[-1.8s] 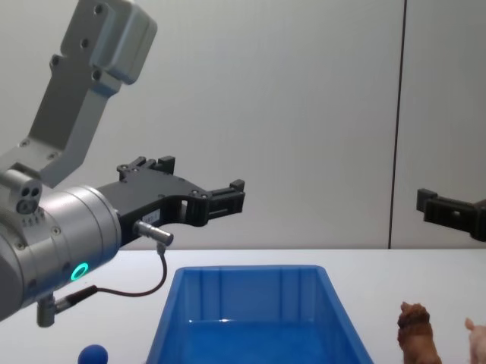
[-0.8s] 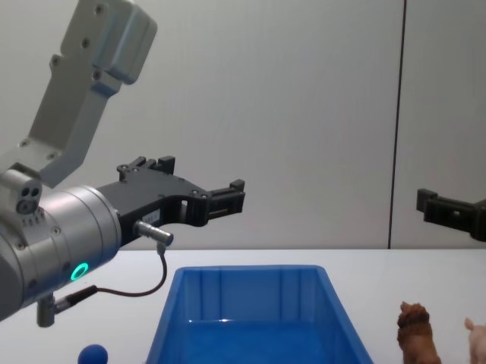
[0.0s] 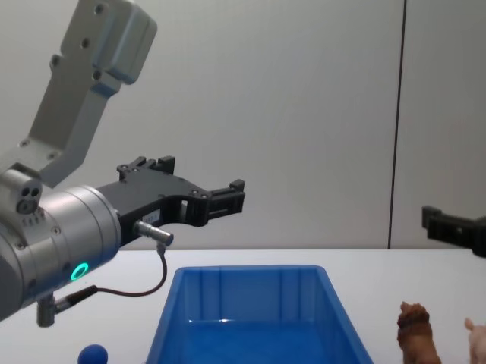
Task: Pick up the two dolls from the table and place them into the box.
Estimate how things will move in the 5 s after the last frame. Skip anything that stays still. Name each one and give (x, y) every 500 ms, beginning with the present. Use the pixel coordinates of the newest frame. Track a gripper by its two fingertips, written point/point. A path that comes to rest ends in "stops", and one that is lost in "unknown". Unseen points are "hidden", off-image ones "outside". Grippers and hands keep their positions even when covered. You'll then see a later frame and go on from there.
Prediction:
pink toy pig: (481, 347) (481, 347) (481, 347) (481, 347) (481, 347) (479, 319) (452, 274) (388, 284) (299, 345) (301, 358) (301, 359)
robot's right gripper: (425, 219)/outside (452, 261)/outside (469, 307)/outside (465, 343)/outside outside (477, 347)/outside (452, 278)/(480, 272) (370, 258)/(396, 251) (292, 274)/(328, 263) (282, 280)/(346, 262) (329, 276)/(396, 259)

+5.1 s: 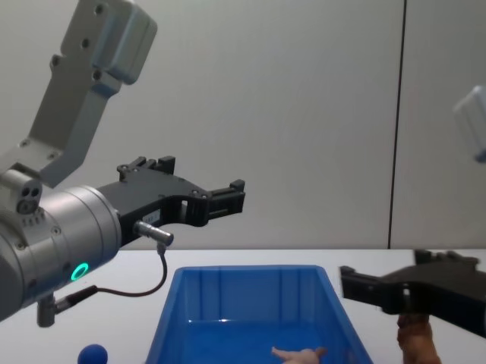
brown toy lion: (418, 340) (418, 340) (418, 340) (420, 341) (431, 336) (419, 302) (358, 259) (311, 248) (282, 286) (254, 324) (242, 339)
robot's left gripper: (170, 166)/(235, 190) (170, 166)/(235, 190) (170, 166)/(235, 190) (170, 166)/(235, 190) (170, 166)/(235, 190) (170, 166)/(235, 190) (170, 166)/(235, 190) (170, 166)/(235, 190) (170, 166)/(235, 190) (170, 166)/(235, 190) (159, 178)/(223, 203)
robot's right gripper: (342, 278)/(411, 261) (387, 306)/(461, 289) (397, 350)/(471, 332) outside/(459, 359) outside (424, 319)/(446, 314) (361, 260)/(382, 255) (302, 254)/(336, 246) (307, 251)/(370, 237) (368, 238)/(440, 226) (394, 233)/(469, 223)

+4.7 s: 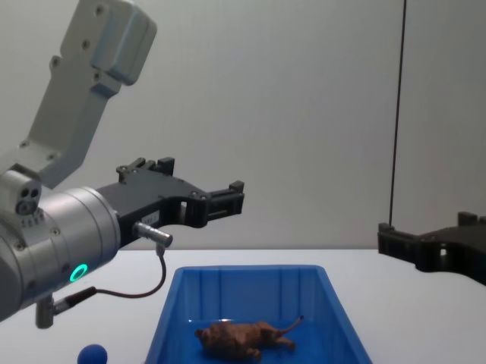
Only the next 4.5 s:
brown toy lion: (242, 339) (242, 339) (242, 339) (242, 339) (242, 339) (242, 339) (242, 339) (242, 339) (246, 337) (254, 333)
blue rounded toy: (93, 360) (93, 360) (93, 360) (93, 360) hidden (95, 358) (105, 332) (145, 275) (198, 278) (226, 348)
robot's left gripper: (170, 167)/(234, 191) (141, 194)/(205, 218) (101, 241)/(165, 265) (74, 290)/(138, 313) (68, 329)/(121, 349) (81, 346)/(105, 355) (99, 317)/(112, 322) (145, 246)/(153, 250) (205, 204)/(230, 217) (220, 186)/(273, 214)
robot's right gripper: (382, 235)/(456, 224) (398, 232)/(474, 222) (403, 232)/(480, 221) stops

